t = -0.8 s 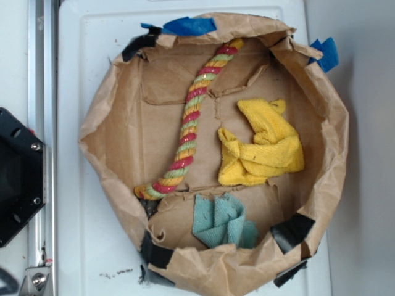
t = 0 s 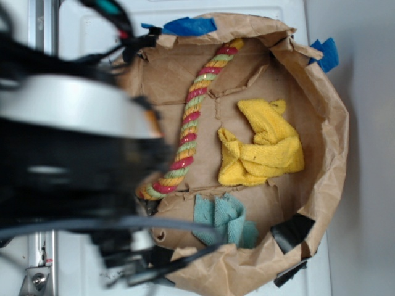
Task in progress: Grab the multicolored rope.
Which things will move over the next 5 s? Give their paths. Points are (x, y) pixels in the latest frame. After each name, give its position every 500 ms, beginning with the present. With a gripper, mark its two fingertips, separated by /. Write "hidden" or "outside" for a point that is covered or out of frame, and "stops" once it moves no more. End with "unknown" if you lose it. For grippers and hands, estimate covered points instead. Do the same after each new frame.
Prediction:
multicolored twisted rope: (190, 124) (190, 124) (190, 124) (190, 124) (190, 124) (190, 124) (190, 124) (191, 124) (193, 124) (196, 134) (199, 158)
robot's right gripper: (109, 136)/(131, 222) (190, 128)/(232, 187) (191, 127)/(232, 186) (191, 127)/(232, 186) (171, 136)/(202, 188) (176, 129)/(207, 178) (167, 130)/(200, 176) (173, 149)/(197, 182) (174, 156)/(190, 177) (186, 154)/(201, 179) (209, 153)/(223, 186)

